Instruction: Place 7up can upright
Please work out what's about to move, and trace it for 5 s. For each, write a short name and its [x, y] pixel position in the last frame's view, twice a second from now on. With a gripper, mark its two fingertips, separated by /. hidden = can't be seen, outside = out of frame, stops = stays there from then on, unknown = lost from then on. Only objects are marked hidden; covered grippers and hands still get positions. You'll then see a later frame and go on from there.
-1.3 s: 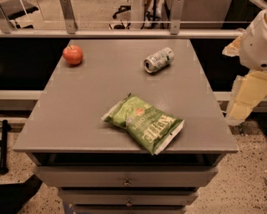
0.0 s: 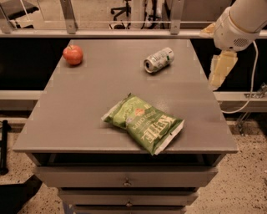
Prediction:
silver and green 7up can: [159, 60] [159, 60] [159, 60] [159, 60] [159, 60] [159, 60] [156, 58] [156, 55] [162, 54] [169, 54] [174, 55]
robot gripper with yellow fingers: [200, 35]/[212, 89] [178, 32]/[198, 78] [159, 28]/[185, 69] [146, 33]/[175, 72] [141, 45]/[168, 75] [141, 57]/[160, 76] [141, 56]/[154, 71] [140, 50]/[151, 66] [150, 43]/[155, 60] [162, 38]/[160, 54] [171, 38]/[166, 53]

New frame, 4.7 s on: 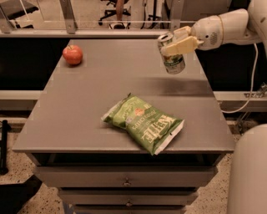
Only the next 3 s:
silver and green 7up can: [171, 53] [175, 55] [180, 57] [178, 63] [176, 67] stops
robot gripper with yellow fingers: [166, 37]/[162, 52] [173, 39]/[168, 54] [180, 41]/[174, 56] [179, 47]/[172, 61] [177, 53]/[171, 64] [185, 53]/[181, 75] [194, 54]/[191, 85]

